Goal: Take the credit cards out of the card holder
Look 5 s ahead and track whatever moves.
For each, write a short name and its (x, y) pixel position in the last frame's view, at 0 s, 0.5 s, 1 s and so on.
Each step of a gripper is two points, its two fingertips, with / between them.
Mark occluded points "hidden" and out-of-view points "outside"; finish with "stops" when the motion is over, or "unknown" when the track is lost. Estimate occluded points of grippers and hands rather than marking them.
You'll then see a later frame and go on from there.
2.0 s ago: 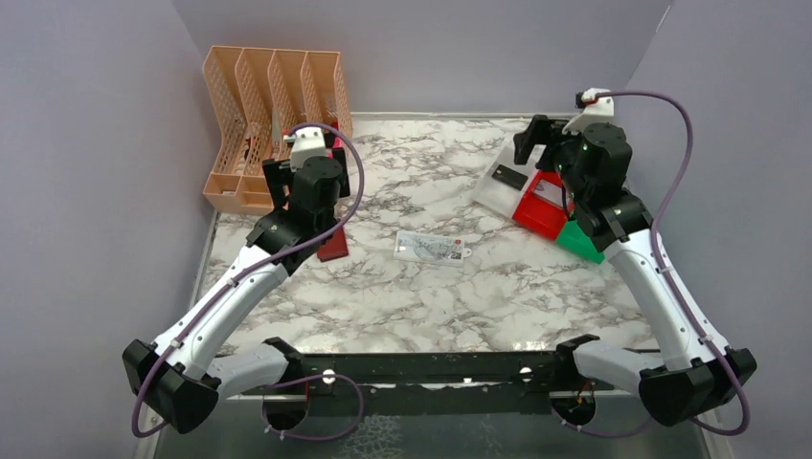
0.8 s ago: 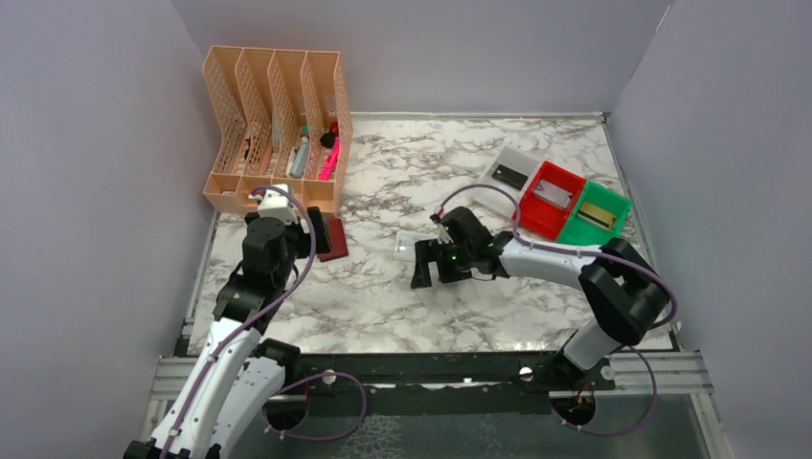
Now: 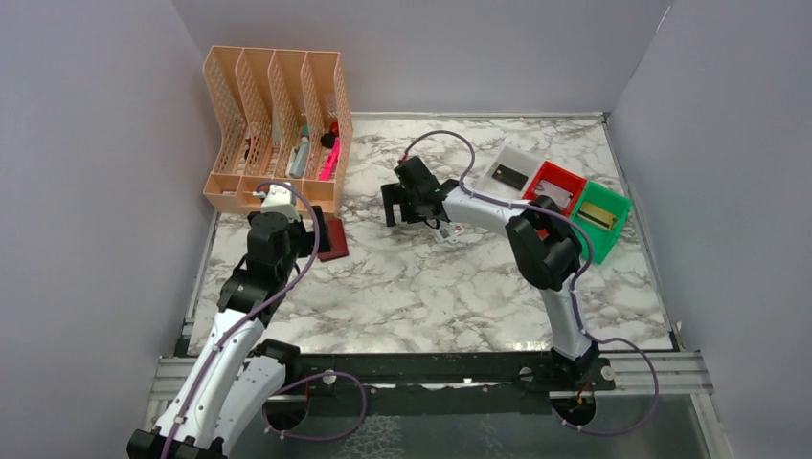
clear plastic packet: (431, 217) (442, 216) (431, 189) (423, 182) stops
joined white, red and green bins: (551, 200) (551, 200) (551, 200) (551, 200) (551, 200) (551, 202) (549, 211) (529, 215) (498, 218) (477, 221) (477, 221)
robot's left gripper: (285, 228)/(324, 224) (283, 228)/(321, 224) (283, 229)/(321, 224) (284, 229)/(322, 225) (284, 229)/(322, 225) (285, 230)/(323, 226) (286, 231)/(324, 227) (285, 231)/(323, 227) (285, 232)/(322, 227) (291, 236)/(327, 230) (306, 243)/(335, 229)
robot's right gripper: (388, 222)/(419, 217) (430, 247)/(463, 242) (394, 217)/(425, 212) (439, 182)/(475, 180) (509, 183)/(544, 192) (509, 197)/(541, 207) (496, 214)/(527, 223) (476, 224)/(507, 228) (438, 238)/(469, 237) (426, 235)/(458, 235) (450, 232)/(484, 232)

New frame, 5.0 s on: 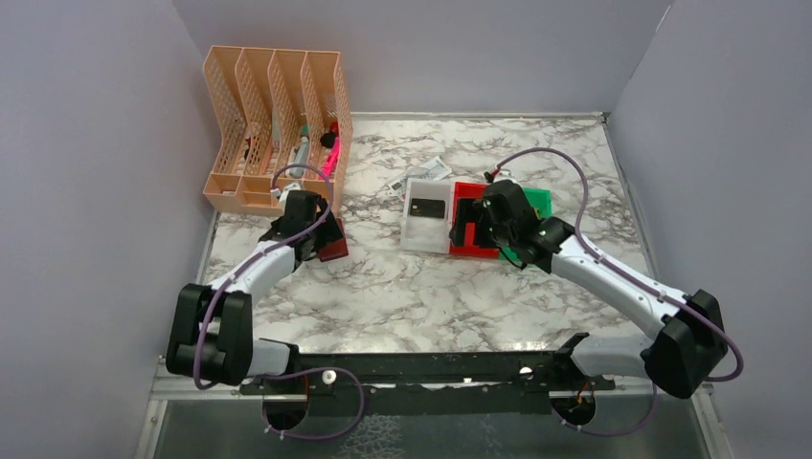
red card holder: (331, 240) (333, 241) (363, 255) (379, 278) (381, 278) (385, 280) (403, 289) (418, 297) stops
robot's left gripper: (305, 244)/(334, 230) (313, 245)/(333, 236) (350, 259)/(364, 255) (372, 299)/(386, 297) (354, 275)/(387, 270) (368, 275)/(384, 274) (409, 288)/(418, 290) stops
robot's right gripper: (452, 234)/(487, 234) (468, 246)/(504, 246) (466, 256)/(501, 257) (459, 283)/(490, 288) (450, 280)/(479, 284) (450, 279)/(481, 283) (452, 279)/(483, 284) (438, 231)/(473, 233) (423, 215)/(456, 216) (416, 218)/(447, 216) (417, 228)/(446, 225)

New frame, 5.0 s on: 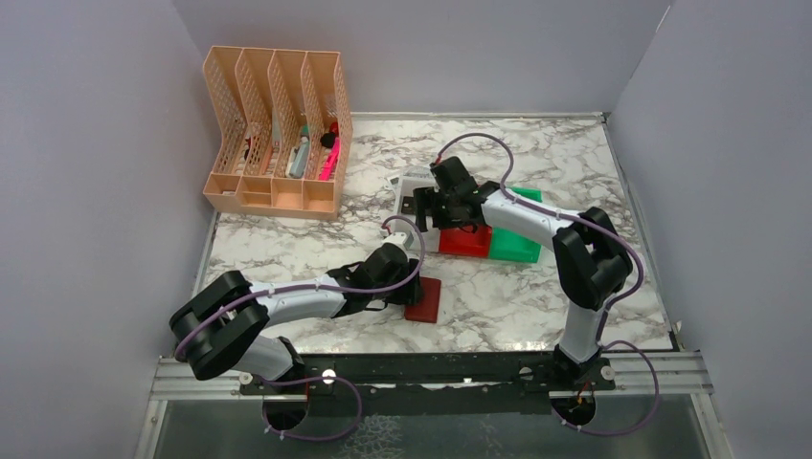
robot's left gripper: (405, 290)/(422, 293) (403, 289)/(422, 294) (411, 290)/(426, 296) (404, 295)/(419, 301) (410, 294)/(419, 297) (411, 294)/(419, 297) (406, 288)/(424, 297) (412, 288)/(424, 295) (419, 291)/(421, 292) (417, 290)/(419, 290) (397, 290)/(399, 291)
robot's right gripper: (417, 228)/(446, 225) (437, 229)/(468, 229) (445, 277)/(465, 283) (436, 284)/(454, 291) (432, 291)/(450, 298) (428, 295)/(440, 300) (434, 295)/(438, 296) stops

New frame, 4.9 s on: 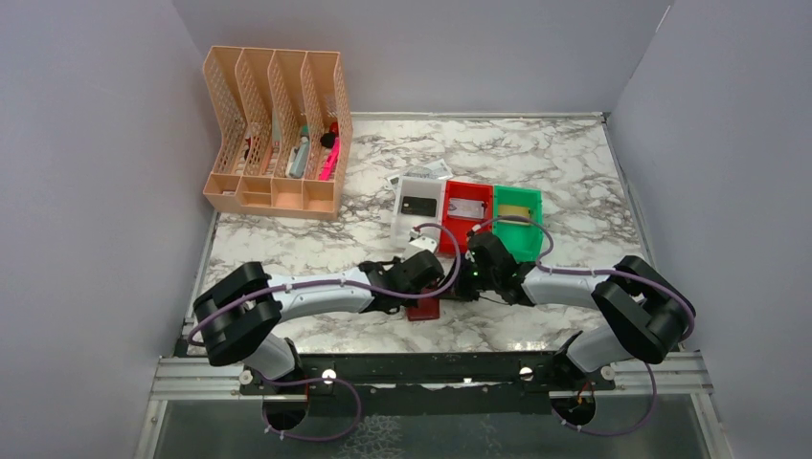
red card holder: (422, 298) (424, 298) (425, 297) (423, 294) (435, 297) (445, 301) (447, 301) (428, 306) stops
robot's left gripper: (408, 290)/(410, 290) (388, 290)/(399, 295) (393, 295)/(400, 297) (403, 286)/(403, 286) (426, 289)/(426, 289) (441, 290)/(441, 290) (420, 289)/(420, 289) (386, 306)/(386, 306) stops
robot's right gripper: (436, 293)/(438, 294) (437, 292)/(440, 293) (438, 292)/(440, 293) (438, 288)/(445, 290) (448, 274)/(463, 278) (454, 277)/(474, 283) (453, 283)/(469, 287) (443, 294)/(456, 297) (437, 300)/(450, 302) stops

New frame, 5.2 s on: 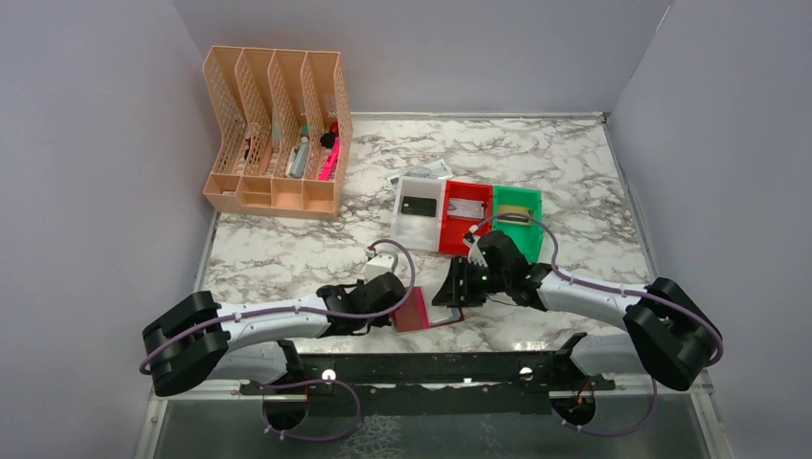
robot's left gripper: (386, 310)/(386, 310) (388, 309)/(388, 309) (389, 308)/(389, 308) (390, 308)/(390, 308) (391, 307)/(391, 307) (391, 307)/(391, 307) (377, 299)/(391, 301) (388, 290)/(404, 292) (398, 302)/(406, 304) (399, 307)/(404, 308) (406, 306)/(407, 306)
robot's right gripper: (433, 302)/(445, 304) (434, 296)/(450, 298) (435, 305)/(452, 307) (427, 303)/(440, 305) (421, 301)/(431, 303) (408, 307)/(418, 310) (418, 293)/(433, 295) (423, 296)/(436, 298) (423, 297)/(435, 300) (422, 304)/(432, 307) (422, 308)/(430, 310)

